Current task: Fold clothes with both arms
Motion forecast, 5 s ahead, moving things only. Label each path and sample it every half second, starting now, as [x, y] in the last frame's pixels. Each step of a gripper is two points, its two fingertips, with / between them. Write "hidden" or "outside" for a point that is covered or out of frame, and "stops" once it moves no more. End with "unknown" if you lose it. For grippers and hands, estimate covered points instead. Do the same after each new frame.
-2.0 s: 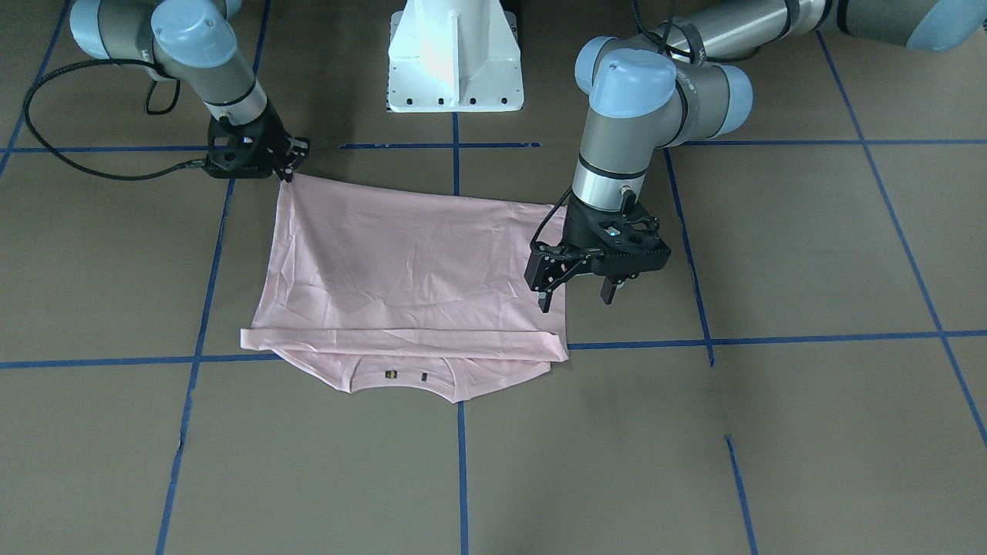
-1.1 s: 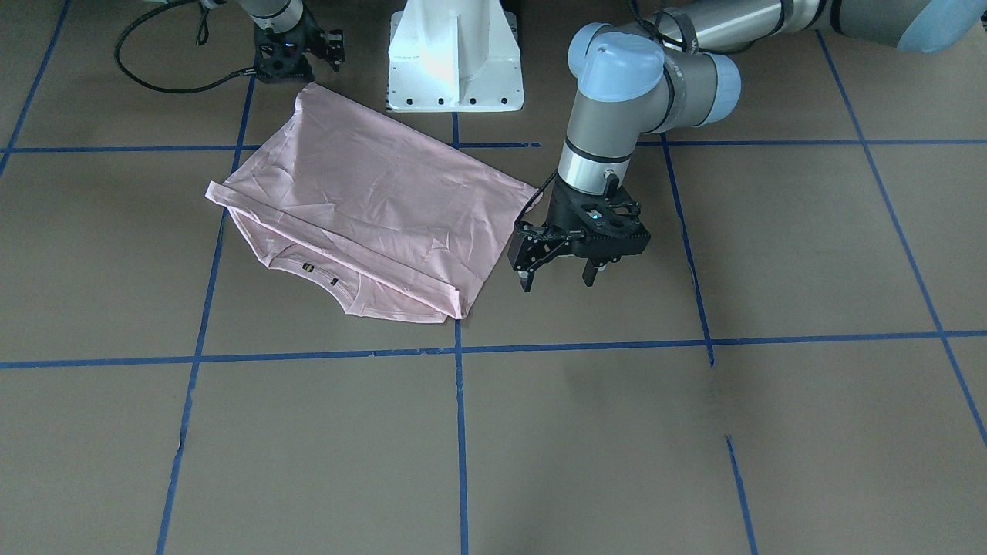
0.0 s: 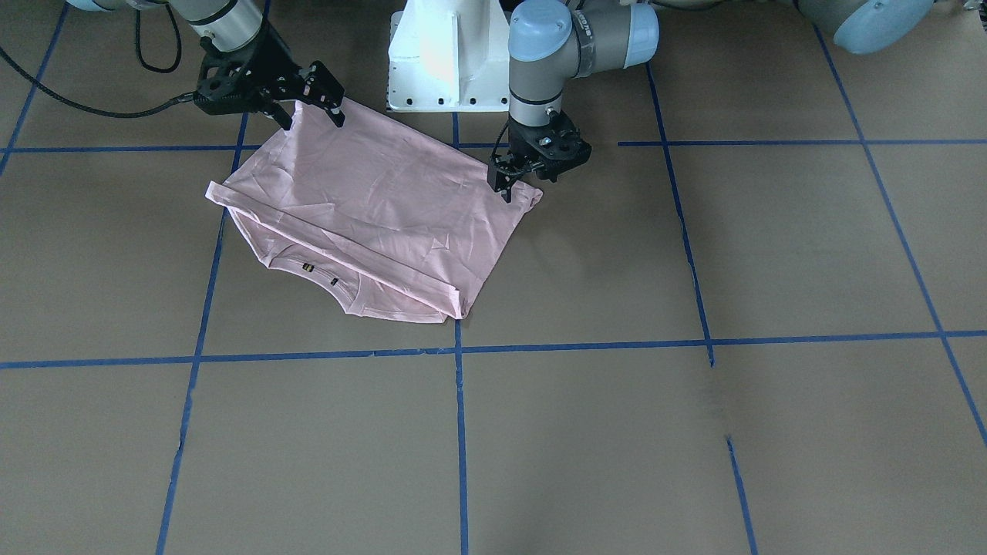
pink t-shirt: [372, 211] [372, 211] [372, 211] [372, 211] [376, 214] [381, 218] [409, 241] [427, 265] [439, 288] [450, 310] [457, 319]
robot's left gripper: [549, 183]/[507, 201] [550, 182]/[509, 200] [549, 184]/[510, 201] [532, 193]/[521, 198] [526, 196]/[525, 196] [542, 219]/[541, 219] [564, 276]/[563, 276] [566, 343]/[565, 344] [556, 410]/[556, 410] [557, 439]/[557, 440] [581, 449]/[558, 454]
robot's right gripper: [341, 123]/[292, 126] [340, 125]/[291, 128] [339, 126]/[291, 129] [339, 126]/[290, 129] [339, 126]/[290, 129] [338, 127]/[289, 130] [336, 131]/[287, 134] [334, 134]/[285, 137] [332, 136]/[283, 138] [331, 138]/[282, 140] [330, 144]/[281, 145]

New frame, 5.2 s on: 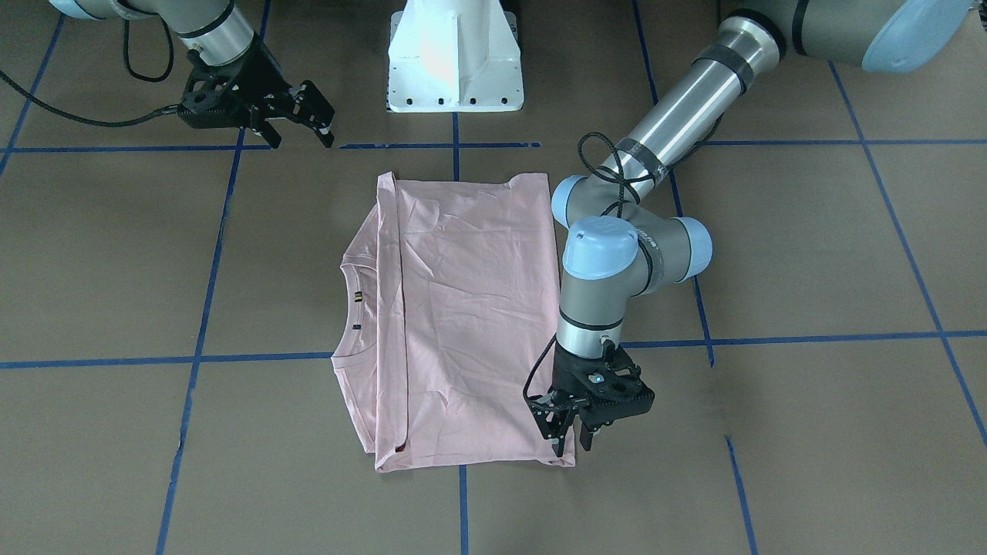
robot's left gripper: [588, 446]/[552, 453] [605, 377]/[551, 386] [582, 255]/[536, 267] [557, 184]/[516, 202] [557, 171]/[519, 191] [559, 171]/[522, 191] [557, 173]/[524, 191] [549, 177]/[528, 189] [543, 181]/[533, 186] [533, 178]/[532, 178] [527, 171]/[526, 171]
robot's right gripper: [329, 146]/[281, 146] [335, 149]/[286, 150] [334, 152]/[285, 152] [334, 153]/[285, 154] [334, 155]/[285, 155] [334, 156]/[284, 156] [332, 157]/[283, 158] [330, 159]/[281, 159] [329, 160]/[280, 160] [329, 161]/[279, 161] [342, 164]/[295, 158]

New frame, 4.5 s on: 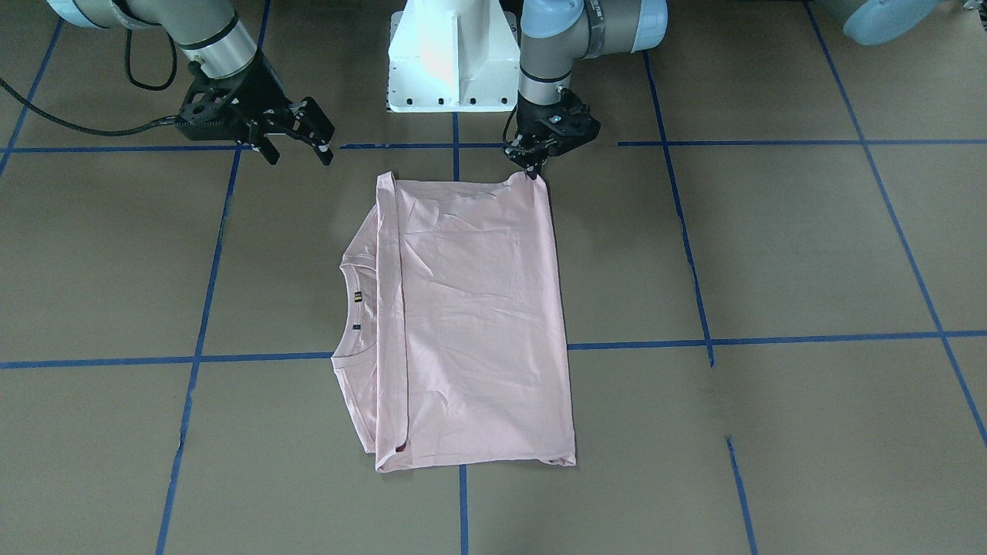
pink t-shirt: [460, 322] [460, 321] [461, 320] [461, 319] [461, 319] [461, 319] [459, 316] [458, 315] [458, 309] [459, 293] [460, 277]
robot's left gripper: [533, 178]/[532, 178] [527, 171]/[526, 172] [527, 171]/[526, 171] [526, 170]/[525, 170] [527, 170]/[526, 171] [527, 170]/[526, 170] [527, 170]/[526, 171] [526, 171]/[526, 171] [525, 164]/[524, 165] [523, 139]/[522, 139] [519, 113]/[518, 113]
robot's right gripper: [329, 161]/[279, 161] [342, 164]/[295, 158] [392, 189]/[348, 173] [402, 204]/[360, 184] [405, 210]/[364, 190] [402, 210]/[365, 192] [391, 206]/[378, 200] [388, 201]/[385, 200] [391, 195]/[388, 194] [381, 178]/[378, 177] [388, 154]/[385, 153]

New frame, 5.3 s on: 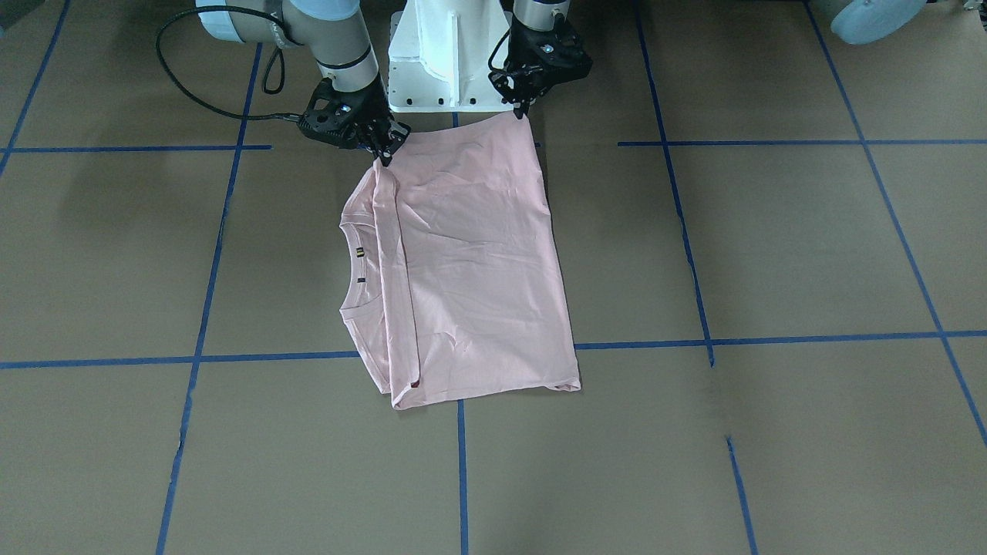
pink t-shirt: [461, 267] [461, 272] [462, 288] [463, 305] [460, 323] [457, 342] [455, 350] stops
robot's left gripper: [519, 117]/[518, 118] [527, 145]/[526, 145] [530, 167]/[529, 167] [534, 185]/[533, 186] [559, 306]/[556, 307] [612, 362]/[577, 376] [617, 354]/[568, 370] [687, 359]/[634, 370] [880, 376]/[818, 381] outside outside
robot's right gripper: [387, 161]/[384, 160] [386, 196]/[383, 195] [384, 215]/[380, 214] [394, 242]/[391, 241] [402, 345]/[399, 344] [392, 422]/[367, 409] [375, 448]/[326, 421] [362, 449]/[304, 429] [182, 473]/[105, 469] outside outside

